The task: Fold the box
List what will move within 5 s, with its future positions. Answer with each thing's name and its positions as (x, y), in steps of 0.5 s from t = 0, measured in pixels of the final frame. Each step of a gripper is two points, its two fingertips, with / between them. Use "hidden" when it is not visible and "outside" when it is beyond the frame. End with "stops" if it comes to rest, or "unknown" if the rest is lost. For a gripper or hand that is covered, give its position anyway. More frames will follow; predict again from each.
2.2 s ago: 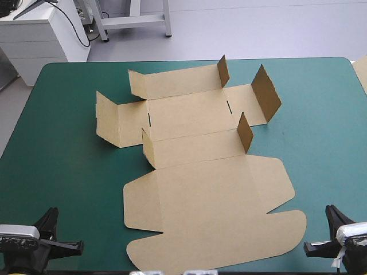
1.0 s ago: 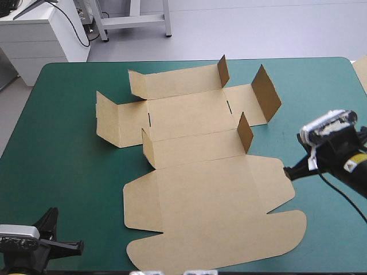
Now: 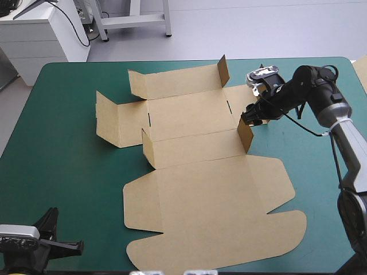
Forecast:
brown cardboard box: (202, 168) (202, 168) (206, 170) (209, 164) (205, 166) (200, 172) (191, 179) stops
left gripper: (52, 208)/(57, 208) (52, 208)/(57, 208) (52, 208)/(57, 208) (52, 208)/(57, 208) (52, 208)/(57, 208) (52, 208)/(57, 208) (52, 208)/(57, 208) (52, 208)/(58, 208) (40, 195)/(46, 195) (33, 173)/(38, 173) (39, 150)/(43, 152)
right gripper: (247, 108)/(257, 104) (242, 128)/(254, 123) (245, 135)/(252, 132) (241, 117)/(245, 114) (223, 114)/(225, 110) (203, 117)/(204, 113) (194, 123)/(195, 118) (198, 114)/(201, 103) (217, 90)/(227, 80) (261, 100)/(279, 94) (320, 140)/(343, 137)

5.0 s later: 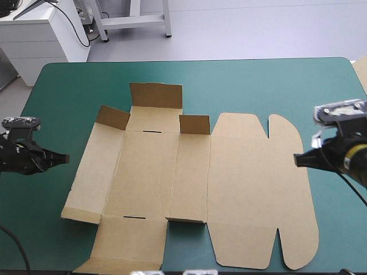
brown cardboard box: (189, 181) (189, 181) (189, 181) (189, 181) (192, 181) (192, 180) (196, 180) (207, 178) (206, 176) (203, 183) (199, 189)
left gripper: (39, 149)/(44, 151) (58, 154)/(56, 158) (77, 159)/(68, 166) (96, 169)/(82, 180) (104, 174)/(95, 181) (105, 173)/(102, 177) (112, 161)/(108, 163) (145, 124)/(141, 123) (164, 109)/(162, 106) (167, 122)/(166, 117) (168, 133)/(167, 128)
right gripper: (323, 143)/(346, 139) (336, 163)/(355, 160) (349, 183)/(365, 181) (352, 189)/(366, 187) (351, 189)/(366, 188) (351, 190)/(366, 188) (351, 190)/(366, 188) (347, 191)/(366, 190) (343, 193)/(366, 192) (339, 189)/(365, 188) (321, 164)/(347, 162)

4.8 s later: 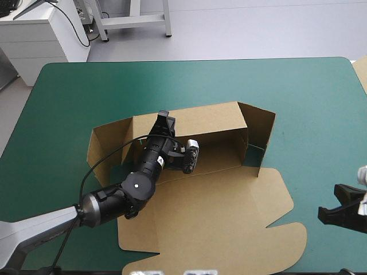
right gripper: (336, 185)/(363, 184) (289, 119)/(313, 116) (288, 92)/(301, 92) (268, 105)/(275, 104) (259, 132)/(262, 128) (252, 142)/(255, 138) (246, 146)/(251, 142) (239, 149)/(249, 143) (232, 152)/(247, 144) (234, 145)/(247, 139) (235, 135)/(247, 132)

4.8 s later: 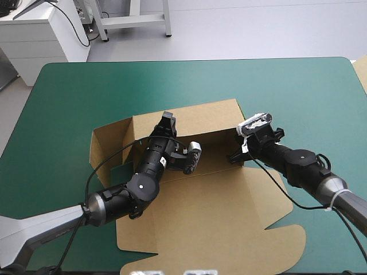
brown cardboard box: (197, 190) (199, 181) (202, 173) (204, 168) (204, 168) (204, 168) (209, 164) (218, 155) (218, 179) (220, 188) (222, 186)
left gripper: (168, 133)/(167, 128) (175, 139)/(174, 128) (182, 146)/(180, 128) (176, 141)/(172, 116) (134, 119)/(131, 95) (88, 117)/(89, 107) (72, 125)/(71, 121) (74, 127)/(73, 123) (78, 124)/(77, 120) stops
right gripper: (236, 139)/(248, 135) (234, 127)/(245, 124) (232, 115)/(242, 113) (231, 107)/(240, 106) (231, 107)/(240, 106) (232, 107)/(241, 105) (239, 102)/(247, 100) (259, 93)/(267, 92) (262, 122)/(270, 120) (257, 129)/(265, 127) (246, 112)/(259, 109)

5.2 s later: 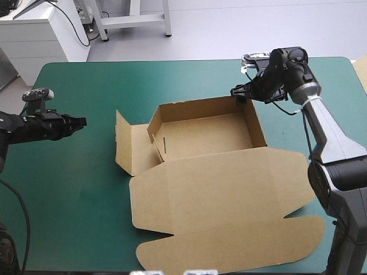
brown cardboard box: (222, 186) (222, 186) (223, 184) (225, 177) (225, 167) (224, 156) (226, 150) (229, 149) (231, 147) (226, 146) (224, 144)
left gripper: (80, 125)/(79, 121) (80, 125)/(79, 121) (80, 125)/(79, 121) (87, 123)/(86, 119) (108, 115)/(107, 111) (129, 107)/(128, 102) (142, 105)/(141, 100) (149, 106)/(149, 102) (156, 108)/(156, 103) (159, 102)/(159, 97) (164, 98)/(164, 92)
right gripper: (241, 103)/(259, 100) (247, 127)/(264, 123) (253, 133)/(265, 130) (260, 123)/(267, 120) (265, 111)/(272, 109) (270, 100)/(278, 98) (273, 94)/(280, 93) (274, 93)/(281, 92) (274, 92)/(281, 90) (272, 90)/(279, 89) (264, 85)/(272, 84)

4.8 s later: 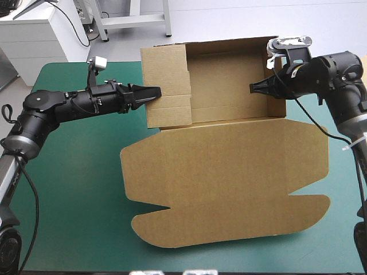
brown cardboard box: (224, 146) (225, 142) (225, 140) (223, 140) (212, 151) (199, 175) (201, 180) (203, 182) stops
left gripper: (161, 95)/(160, 89) (168, 101)/(168, 96) (166, 98)/(160, 99) (163, 96)/(152, 101) (157, 104)/(146, 106) (149, 123)/(141, 123) (151, 130)/(141, 129) (152, 129)/(140, 127) (152, 107)/(138, 107) (144, 94)/(130, 96) (106, 151)/(92, 152)
right gripper: (270, 88)/(277, 87) (257, 81)/(265, 79) (254, 80)/(262, 78) (252, 81)/(260, 79) (250, 94)/(258, 93) (241, 124)/(250, 123) (236, 131)/(250, 128) (232, 131)/(249, 127) (230, 119)/(247, 114) (230, 112)/(247, 108) (227, 124)/(244, 117)

